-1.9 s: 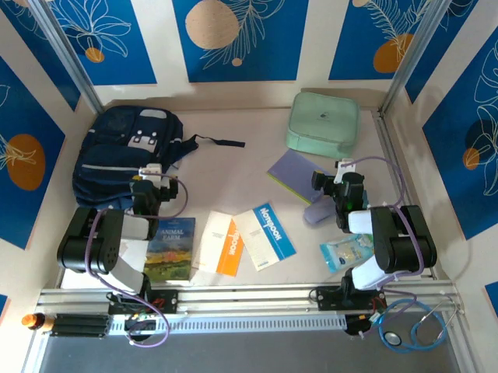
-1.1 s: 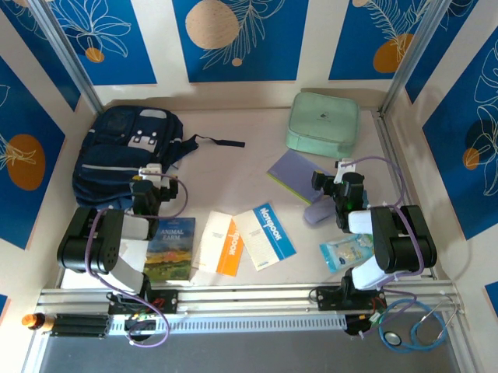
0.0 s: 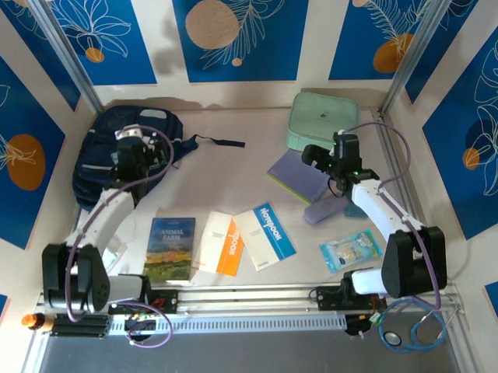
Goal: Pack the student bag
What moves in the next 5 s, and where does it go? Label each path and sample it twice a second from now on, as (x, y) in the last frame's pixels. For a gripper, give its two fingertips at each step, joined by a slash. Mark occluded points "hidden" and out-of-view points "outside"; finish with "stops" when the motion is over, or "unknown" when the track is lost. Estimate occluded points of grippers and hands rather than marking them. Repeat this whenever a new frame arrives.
navy blue backpack: (128, 156) (128, 156) (128, 156) (154, 157) (199, 160) (207, 161) (206, 161) (206, 161) (206, 158) (213, 145) (211, 145)
robot's left gripper: (127, 152)/(156, 145) (131, 145)/(156, 137) (142, 156)/(165, 148) (168, 159)/(189, 152) (216, 163)/(238, 159) (202, 156)/(227, 152) (200, 200)/(223, 192) (203, 206)/(225, 195) (204, 200)/(224, 188) (183, 179)/(205, 168) (202, 186)/(226, 183)
robot's right gripper: (310, 153)/(334, 162) (275, 166)/(298, 174) (266, 167)/(288, 175) (266, 166)/(289, 174) (279, 166)/(301, 177) (273, 162)/(293, 174) (253, 156)/(263, 162) (253, 162)/(261, 167) (252, 158)/(252, 158) (248, 158)/(249, 158) (249, 154)/(249, 154)

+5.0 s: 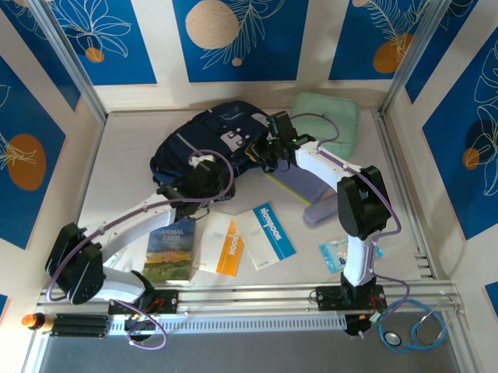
navy blue backpack: (211, 145) (210, 145) (210, 145) (210, 145) (210, 145) (209, 145) (208, 147) (204, 151) (200, 155) (204, 153) (211, 150)
robot's left gripper: (203, 186)/(227, 183) (227, 181)/(242, 179) (230, 170)/(239, 168) (229, 165)/(236, 163) (231, 164)/(231, 164) (226, 168)/(226, 168) (221, 176)/(221, 176) (198, 183)/(198, 183) (178, 197)/(178, 197) (189, 201)/(189, 201) (216, 184)/(216, 184)
robot's right gripper: (249, 154)/(249, 154) (247, 152)/(247, 152) (246, 152)/(246, 152) (245, 151)/(245, 151) (245, 150)/(245, 151) (244, 149)/(244, 150) (241, 153)/(241, 154) (241, 157)/(241, 157) (238, 156)/(238, 157) (244, 152)/(256, 161) (249, 158)/(260, 170)

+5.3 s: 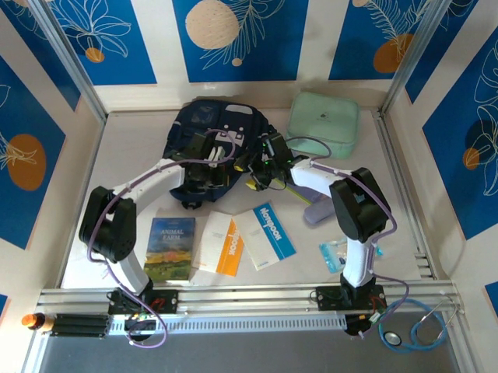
navy blue backpack: (216, 148) (216, 148) (216, 148) (219, 148) (221, 147) (224, 148) (229, 150) stops
robot's left gripper: (225, 183)/(226, 183) (226, 185)/(226, 185) (221, 190)/(221, 190) (197, 194)/(197, 194) (198, 195)/(198, 195) (225, 184)/(226, 184) (236, 190)/(236, 190) (236, 192)/(236, 192) (231, 194)/(231, 194) (209, 197)/(209, 197) (188, 191)/(188, 191)
robot's right gripper: (238, 168)/(248, 181) (233, 168)/(242, 182) (236, 173)/(237, 175) (241, 173)/(242, 173) (242, 165)/(244, 167) (253, 160)/(265, 171) (249, 176)/(263, 192) (248, 181)/(258, 193) (253, 186)/(253, 187) (256, 186)/(257, 187) (261, 186)/(262, 186)

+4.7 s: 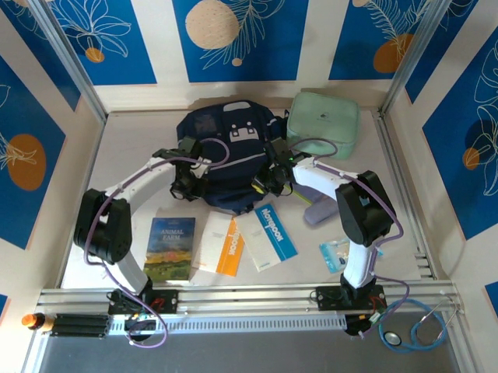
navy blue backpack: (230, 153) (230, 153) (230, 153) (224, 150) stops
Animal Farm book: (170, 249) (170, 249) (170, 249) (170, 249) (170, 249) (170, 249) (173, 242) (164, 228) (162, 225) stops
robot's left gripper: (198, 195)/(198, 195) (184, 184)/(184, 184) (180, 173)/(180, 173) (162, 167)/(179, 166) (157, 197)/(183, 190) (173, 236)/(198, 231) (179, 236)/(203, 227) (165, 216)/(185, 200) (134, 221)/(156, 203) (134, 231)/(153, 213) (134, 232)/(153, 215)
robot's right gripper: (258, 186)/(259, 187) (261, 186)/(262, 186) (262, 184)/(262, 184) (252, 178)/(252, 179) (232, 173)/(244, 180) (246, 174)/(262, 181) (244, 174)/(260, 181) (229, 175)/(250, 180) (191, 184)/(210, 184) (171, 203)/(181, 201) (176, 214)/(189, 208)

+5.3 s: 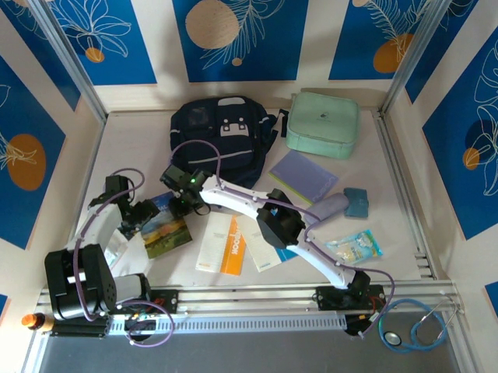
Animal Farm book: (162, 225) (167, 221) (167, 220) (170, 212) (165, 207) (165, 182) (184, 149) (203, 136) (211, 131) (218, 135) (244, 141)
robot's left gripper: (137, 231)/(154, 216) (140, 230)/(157, 216) (148, 231)/(161, 219) (154, 215)/(161, 207) (159, 211)/(160, 210) (146, 186)/(147, 185) (180, 140)/(181, 138) (202, 138)/(202, 137) (204, 134)/(205, 133) (203, 137)/(204, 135) (203, 160)/(217, 146)
robot's right gripper: (180, 212)/(191, 206) (185, 206)/(194, 201) (185, 205)/(194, 201) (189, 203)/(196, 201) (189, 203)/(196, 200) (186, 177)/(202, 173) (236, 159)/(250, 170) (233, 146)/(239, 163) (227, 145)/(231, 160) (228, 145)/(229, 147) (255, 154)/(256, 156)

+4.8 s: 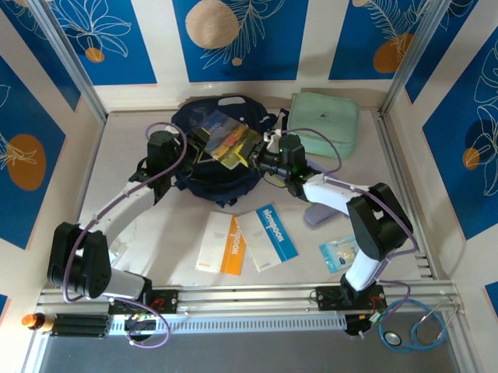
navy blue backpack: (220, 148) (220, 148) (216, 150) (200, 156) (200, 156) (199, 155) (199, 154) (201, 154) (204, 155) stops
Animal Farm book: (227, 138) (263, 145) (270, 155) (262, 151) (285, 145) (291, 145) (293, 146) (289, 151) (262, 157) (223, 149) (203, 141)
robot's left gripper: (202, 149)/(209, 136) (203, 163)/(223, 155) (200, 173)/(220, 171) (192, 182)/(217, 183) (204, 165)/(222, 175) (210, 172)/(218, 179) (212, 172)/(218, 177) (212, 158)/(212, 158) (206, 132)/(206, 132) stops
robot's right gripper: (237, 150)/(238, 151) (274, 157)/(276, 158) (278, 165)/(280, 166) (271, 158)/(272, 159) (297, 150)/(298, 151) (298, 156)/(299, 157) (299, 155)/(301, 157) (304, 161)/(306, 163) (270, 175)/(271, 176) (234, 153)/(235, 155) (217, 149)/(218, 150)

